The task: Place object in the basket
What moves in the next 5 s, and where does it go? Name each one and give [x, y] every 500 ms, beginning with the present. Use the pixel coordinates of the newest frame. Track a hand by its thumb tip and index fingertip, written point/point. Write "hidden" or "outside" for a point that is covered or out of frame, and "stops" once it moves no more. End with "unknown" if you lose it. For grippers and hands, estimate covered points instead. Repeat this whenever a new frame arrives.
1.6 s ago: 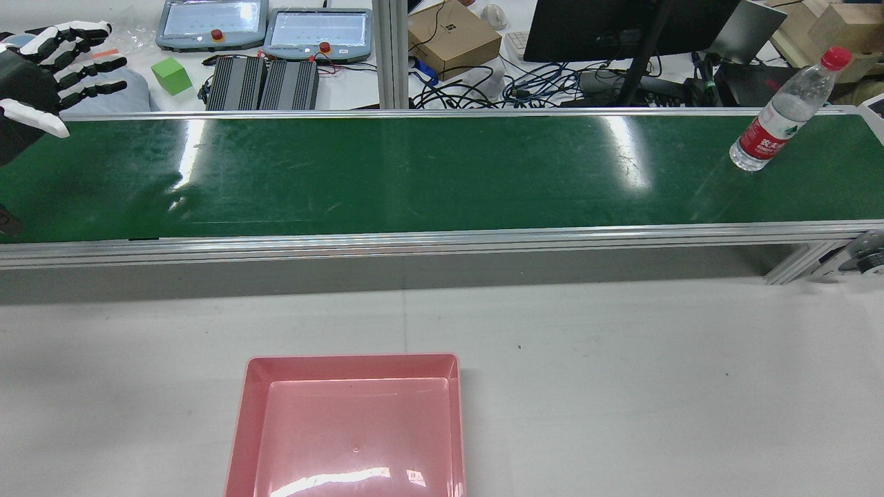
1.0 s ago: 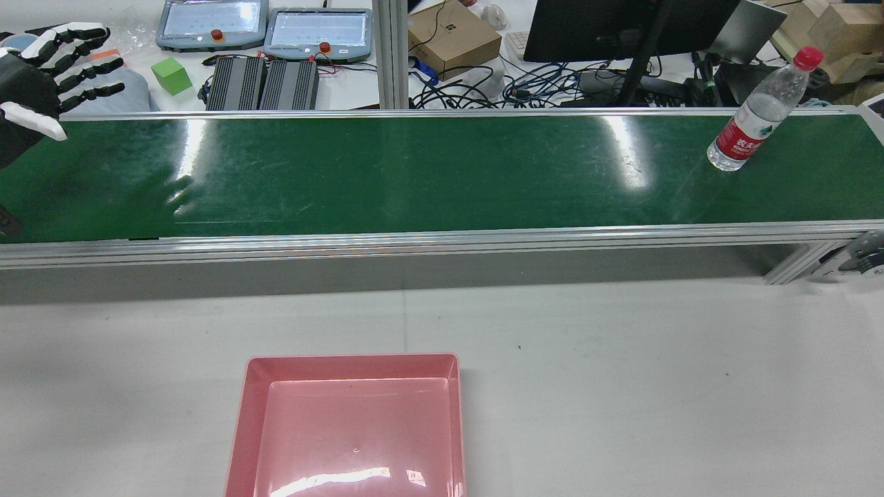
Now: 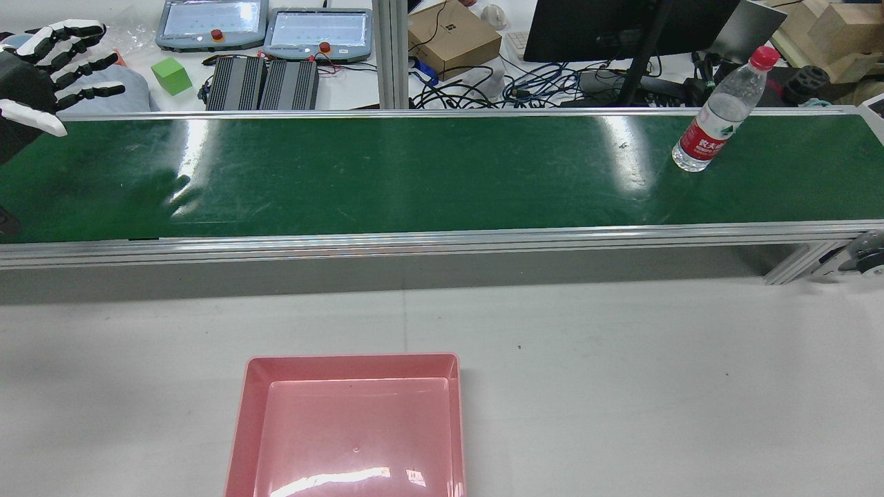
clear water bottle with red cap and label: [722, 112] [703, 112] [683, 112] [663, 112] [642, 112] [621, 112] [600, 112] [579, 112] [556, 112] [535, 112] [512, 112]

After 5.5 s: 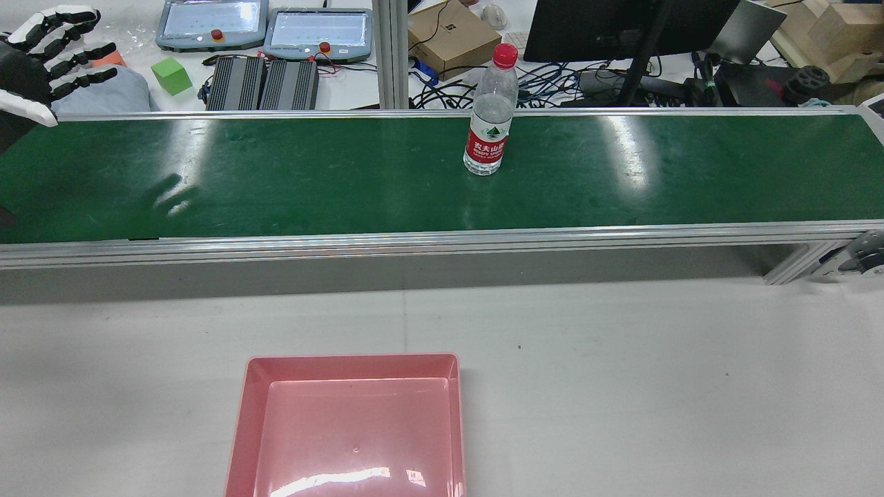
clear water bottle with red cap and label: [490, 112] [468, 112] [447, 112] [426, 112] [403, 112] [380, 112] [356, 112] [333, 112] [309, 112] [286, 112] [264, 112]
black and white robot hand: [55, 123]/[98, 14] [58, 127]/[101, 17] [101, 115]/[137, 12] [143, 104]/[173, 9] [170, 116]/[196, 20] [197, 128]/[219, 32] [222, 139]/[241, 43] [241, 149]/[261, 55] [257, 153]/[277, 60] [266, 142]/[285, 50] [270, 134]/[286, 49]

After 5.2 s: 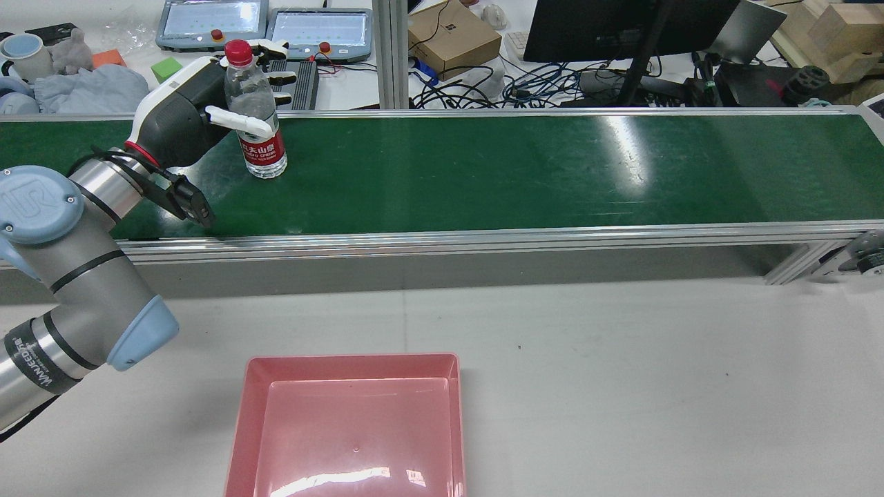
clear water bottle with red cap and label: [254, 112] [232, 99] [224, 117] [230, 166] [236, 214] [240, 248] [245, 282] [248, 315] [237, 322] [276, 391] [327, 475]
pink plastic basket: [347, 431] [347, 431] [347, 431] [347, 431] [347, 431] [347, 431] [347, 431] [347, 431] [347, 431] [338, 431] [328, 431]
black and white robot hand: [271, 131]/[286, 50] [260, 104]/[263, 44] [261, 122]/[259, 68] [273, 183]/[274, 119] [286, 243]/[289, 169] [297, 277]/[294, 194] [308, 311]/[300, 218] [315, 343]/[306, 239] [268, 322]/[318, 181] [263, 338]/[319, 168] [268, 364]/[318, 165]

